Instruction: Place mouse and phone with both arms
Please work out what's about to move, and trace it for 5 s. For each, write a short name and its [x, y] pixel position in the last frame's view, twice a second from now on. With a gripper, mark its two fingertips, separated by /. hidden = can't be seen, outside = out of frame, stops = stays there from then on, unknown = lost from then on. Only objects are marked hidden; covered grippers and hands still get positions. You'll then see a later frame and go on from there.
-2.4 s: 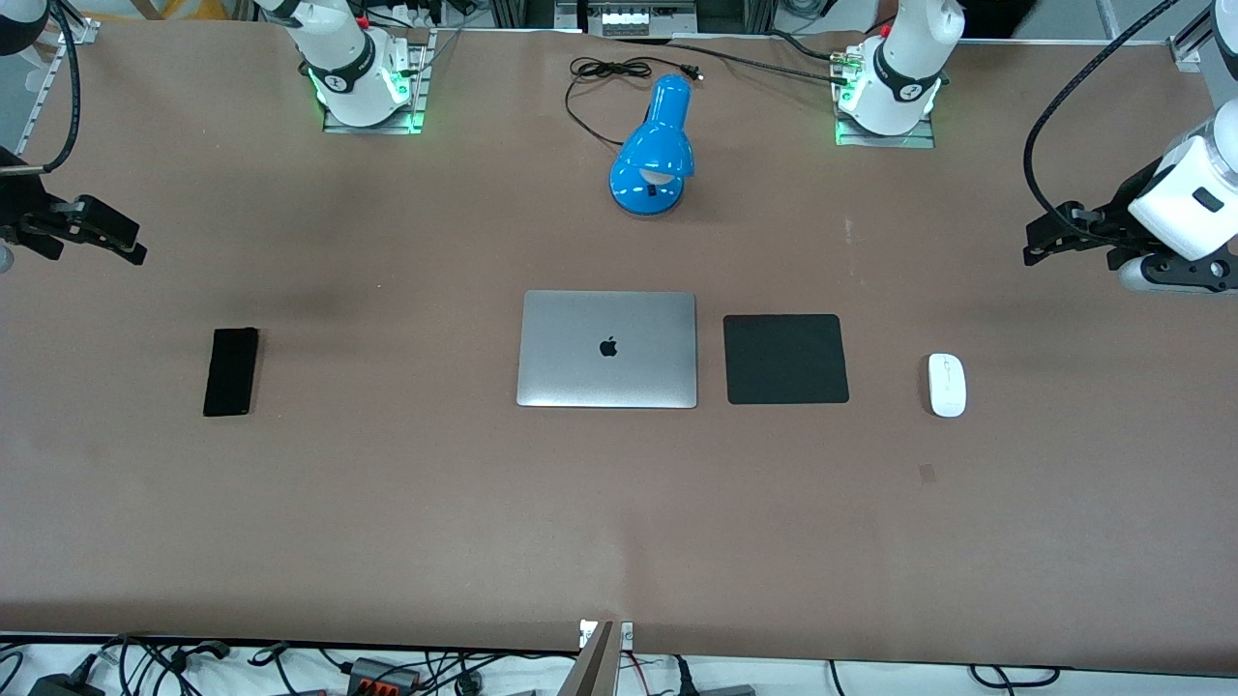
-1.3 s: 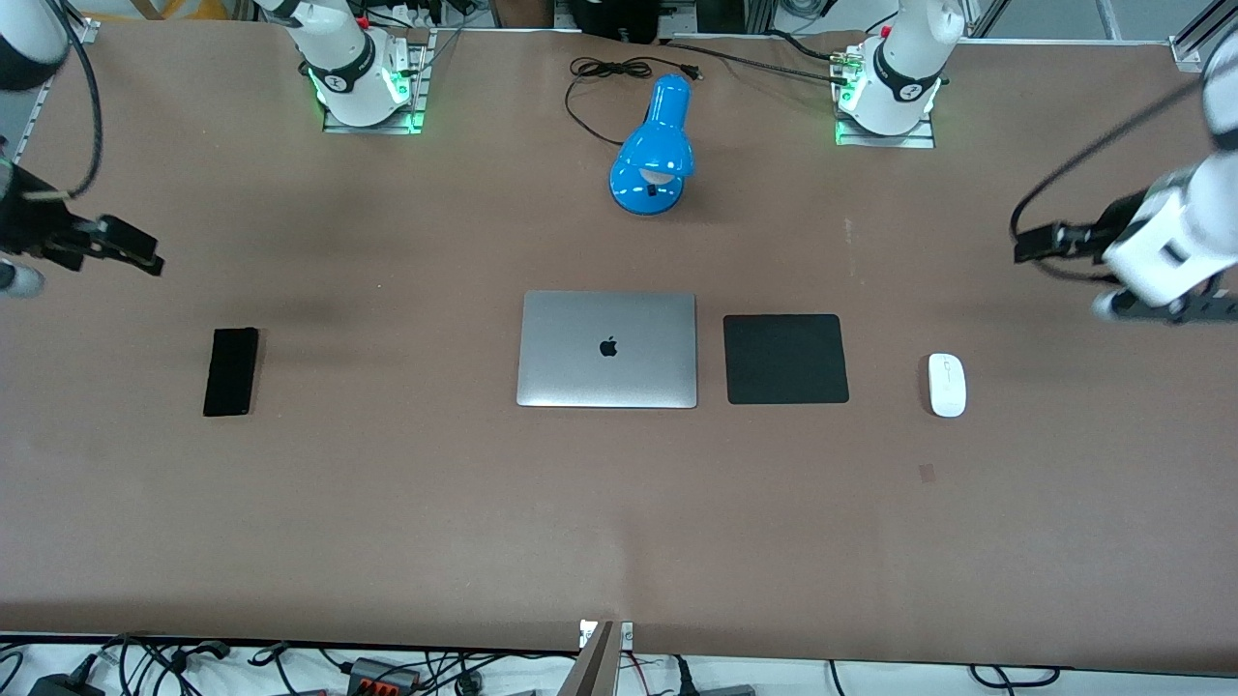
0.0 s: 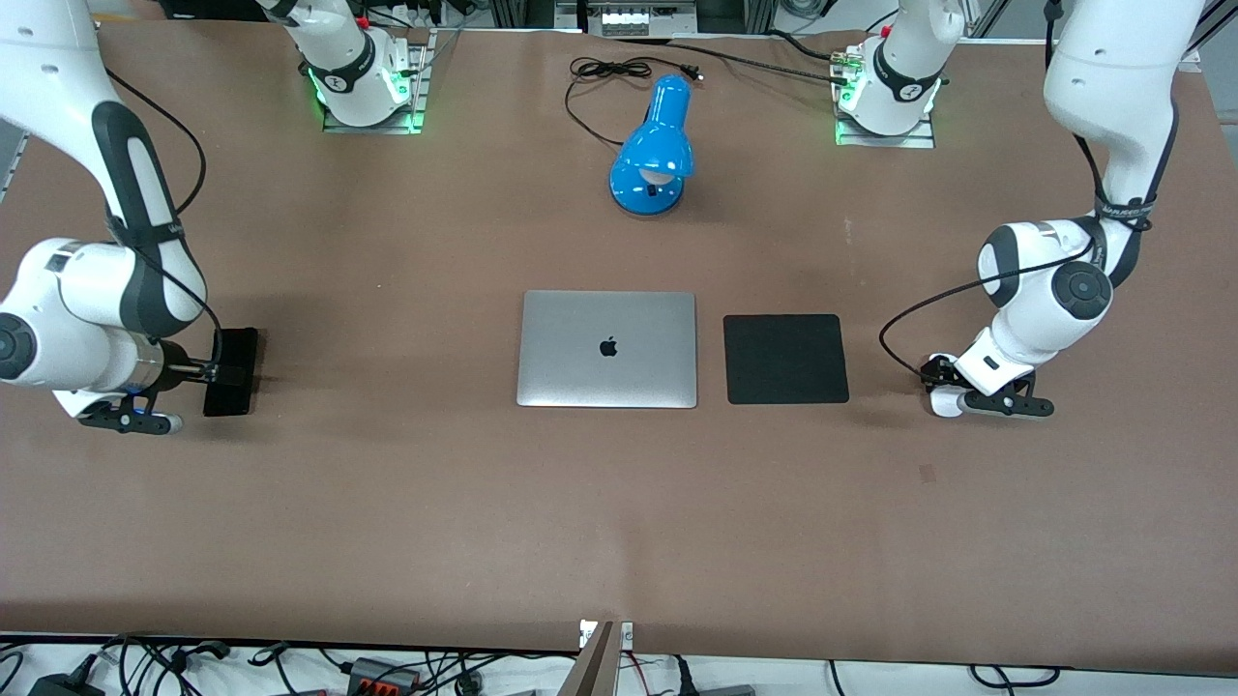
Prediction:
white computer mouse: [946, 385] [947, 385] [951, 383] [916, 363] [865, 360] [814, 357] [795, 356] stops
black smartphone: [230, 371] [230, 371] [230, 371] [230, 371] [230, 371] [230, 371] [230, 371] [229, 371] [228, 376] [281, 388] [372, 387]
robot's left gripper: [929, 387]/[980, 393] [928, 391]/[967, 395] [942, 390]/[976, 395] [871, 365]/[909, 367] [777, 357]/[811, 358] [778, 361]/[809, 361] [774, 364]/[823, 364] [846, 335]/[904, 337] [958, 308]/[1030, 316] [982, 292]/[1056, 297] [1070, 267]/[1142, 265]
robot's right gripper: [187, 369]/[238, 377] [192, 367]/[239, 377] [197, 364]/[244, 374] [200, 363]/[246, 374] [206, 362]/[249, 375] [206, 363]/[250, 372] [210, 361]/[254, 370] [214, 362]/[251, 370] [216, 366]/[253, 372] [250, 388]/[294, 385] [367, 387]/[411, 384]

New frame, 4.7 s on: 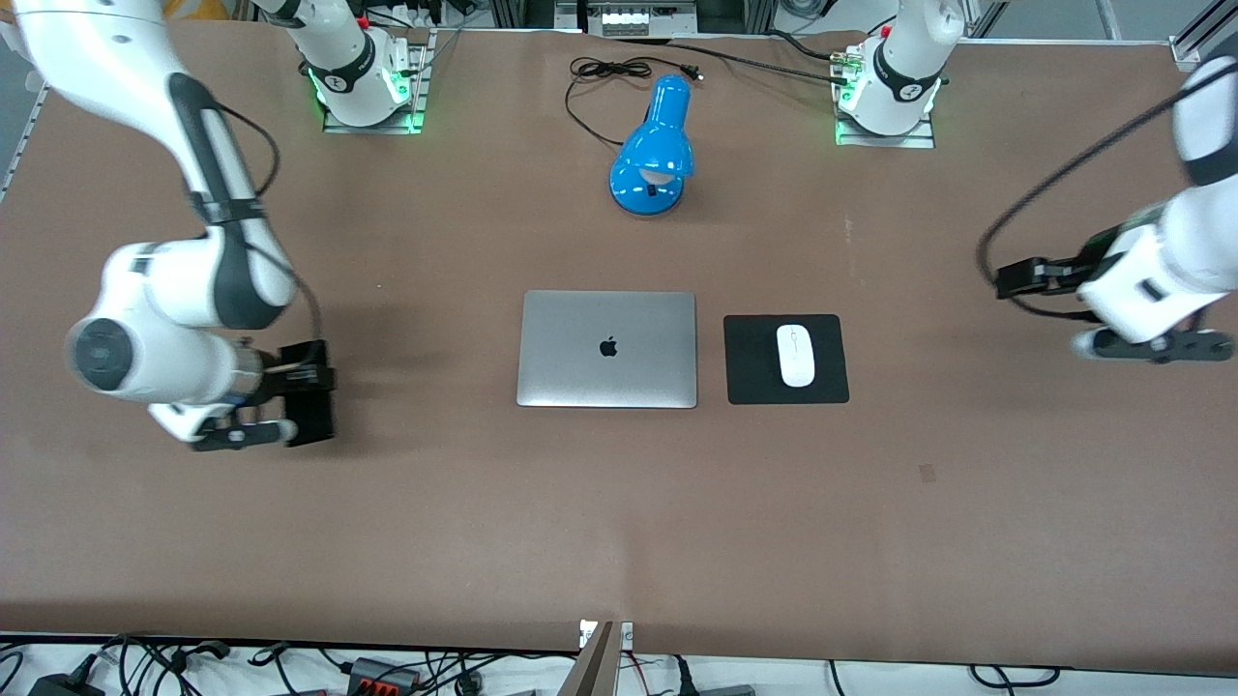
black smartphone: [308, 392] [403, 384] [466, 373] [479, 366] stops
robot's left gripper: [1004, 289]/[1078, 290] [1068, 256]/[1142, 254] [1020, 244]/[1096, 249] stops
robot's right gripper: [289, 389]/[334, 383] [396, 384]/[439, 383] [444, 370]/[485, 370] [456, 360]/[497, 363] [466, 355]/[507, 358] [453, 360]/[503, 364] [373, 359]/[433, 363] [246, 347]/[320, 350] [94, 341]/[174, 344] [55, 331]/[136, 333] [85, 305]/[161, 306]

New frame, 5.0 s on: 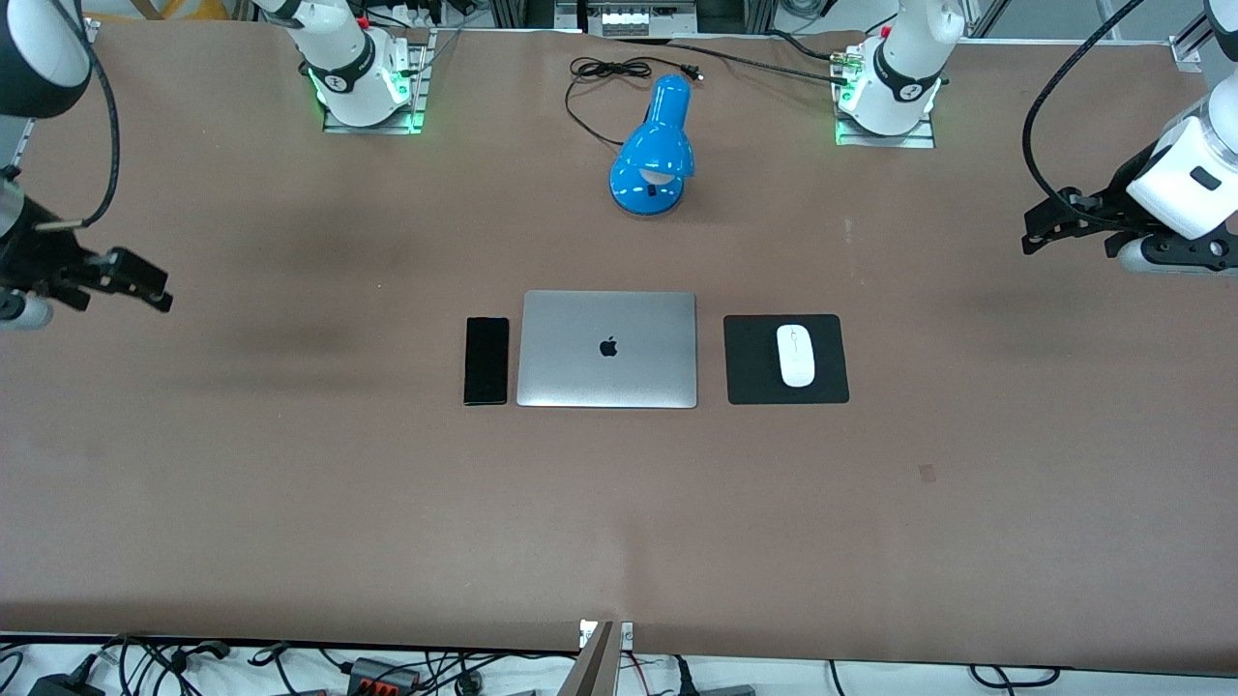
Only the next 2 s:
robot's right gripper: [86, 303]/[162, 304] [92, 273]/[166, 274] [78, 272]/[152, 275] [70, 271]/[144, 275] [64, 269]/[139, 273]

